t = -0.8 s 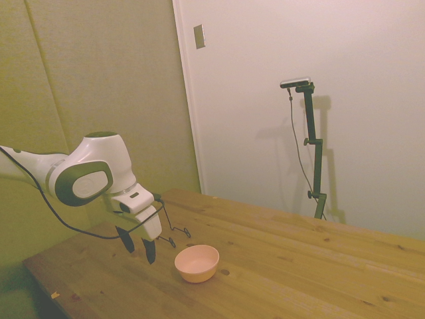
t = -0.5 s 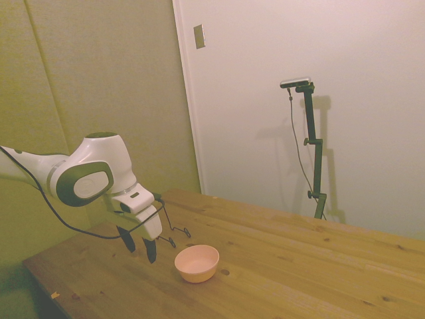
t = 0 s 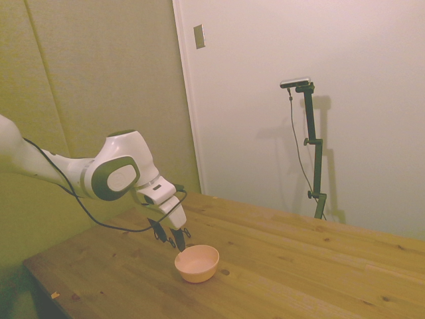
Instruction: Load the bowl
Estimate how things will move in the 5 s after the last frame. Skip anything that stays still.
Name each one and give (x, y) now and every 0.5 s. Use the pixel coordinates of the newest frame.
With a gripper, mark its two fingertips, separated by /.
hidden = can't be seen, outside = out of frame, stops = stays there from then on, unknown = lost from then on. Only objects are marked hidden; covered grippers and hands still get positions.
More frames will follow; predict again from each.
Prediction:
pink bowl: (197, 263) (197, 263) (197, 263) (194, 256) (189, 240) (183, 223) (178, 218) (173, 217) (169, 216) (169, 218) (169, 220)
gripper: (182, 246)/(166, 238) (195, 260)/(180, 251) (193, 261)/(182, 254) (191, 260)/(185, 256) (188, 246)/(188, 246) (176, 209)/(176, 209) (168, 199)/(168, 199) (163, 201)/(163, 201) (160, 204)/(160, 204) (161, 206)/(161, 206) (162, 208)/(161, 208)

